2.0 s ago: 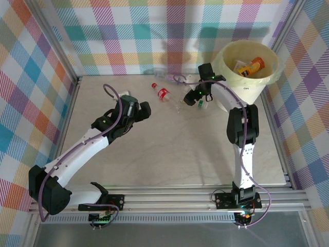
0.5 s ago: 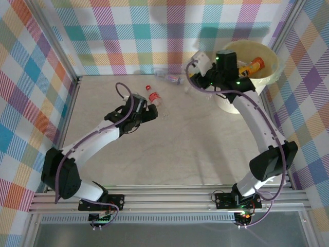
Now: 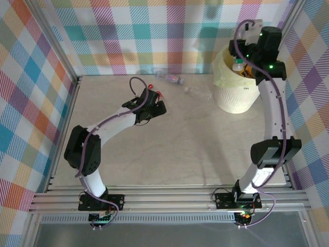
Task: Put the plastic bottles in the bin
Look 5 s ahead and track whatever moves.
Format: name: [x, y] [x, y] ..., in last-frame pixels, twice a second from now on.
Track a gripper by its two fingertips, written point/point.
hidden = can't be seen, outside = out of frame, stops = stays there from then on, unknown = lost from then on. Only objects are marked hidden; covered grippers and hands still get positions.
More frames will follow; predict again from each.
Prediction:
red-label cola bottle: [160, 100] [160, 102] [158, 102] [168, 98] [178, 93] [188, 89] [193, 88] [208, 81] [226, 72] [244, 63] [245, 64]
orange bottle: [252, 68] [253, 72] [256, 72] [257, 72] stops
robot's left gripper: [143, 111]/[160, 106] [151, 105]/[167, 100] [153, 110]/[167, 106] [156, 111]/[165, 109] [166, 102]/[174, 101] [185, 102]/[191, 103] [192, 102]/[197, 105] [181, 102]/[194, 105] [168, 109]/[183, 111] [158, 109]/[175, 110] [148, 110]/[164, 107]
robot's right gripper: [231, 39]/[241, 40] [233, 40]/[248, 48] [232, 49]/[248, 58] [215, 70]/[226, 78] [205, 76]/[213, 84] [192, 81]/[198, 88] [188, 81]/[192, 85] [231, 38]/[236, 43] [251, 34]/[258, 47] [253, 43]/[266, 58] [205, 54]/[221, 55]

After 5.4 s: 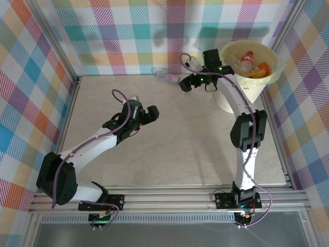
clear bottle with white cap: [198, 93] [198, 93] [197, 96] [219, 82] [242, 69] [260, 60] [261, 68] [262, 69] hidden [264, 69] [264, 69]
robot's left gripper: [137, 113]/[153, 108] [130, 117]/[147, 110] [129, 117]/[146, 110] [128, 118]/[145, 112] [129, 118]/[146, 111] [128, 118]/[145, 110] [126, 119]/[143, 112] [125, 120]/[142, 113] [125, 120]/[141, 112] [126, 109]/[142, 99] [131, 96]/[145, 87]
robot's right gripper: [180, 82]/[194, 76] [184, 92]/[198, 87] [187, 102]/[198, 98] [186, 89]/[194, 86] [220, 47]/[231, 47] [259, 42]/[270, 46] [264, 42]/[277, 48] [255, 46]/[273, 56] [206, 43]/[225, 46] [175, 64]/[187, 65] [173, 78]/[186, 72]

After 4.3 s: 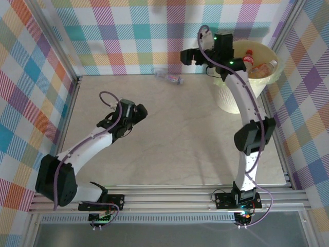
clear bottle with purple label: [169, 78] [167, 78] [165, 79] [161, 81] [157, 82] [162, 74] [189, 67] [215, 60] [233, 55] stops
robot's left gripper: [125, 117]/[140, 108] [128, 100]/[143, 91] [132, 96]/[146, 87] [132, 98]/[146, 90] [131, 103]/[145, 95] [127, 99]/[140, 89] [121, 100]/[134, 89] [116, 103]/[130, 92] [112, 108]/[127, 96] [88, 122]/[106, 112] [87, 131]/[105, 125]
robot's right gripper: [182, 51]/[197, 52] [173, 72]/[185, 71] [172, 87]/[182, 79] [165, 88]/[172, 80] [165, 88]/[167, 85] [171, 85]/[174, 82] [220, 54]/[226, 52] [245, 57]/[251, 58] [238, 58]/[252, 64] [237, 89]/[254, 96] [226, 120]/[241, 126]

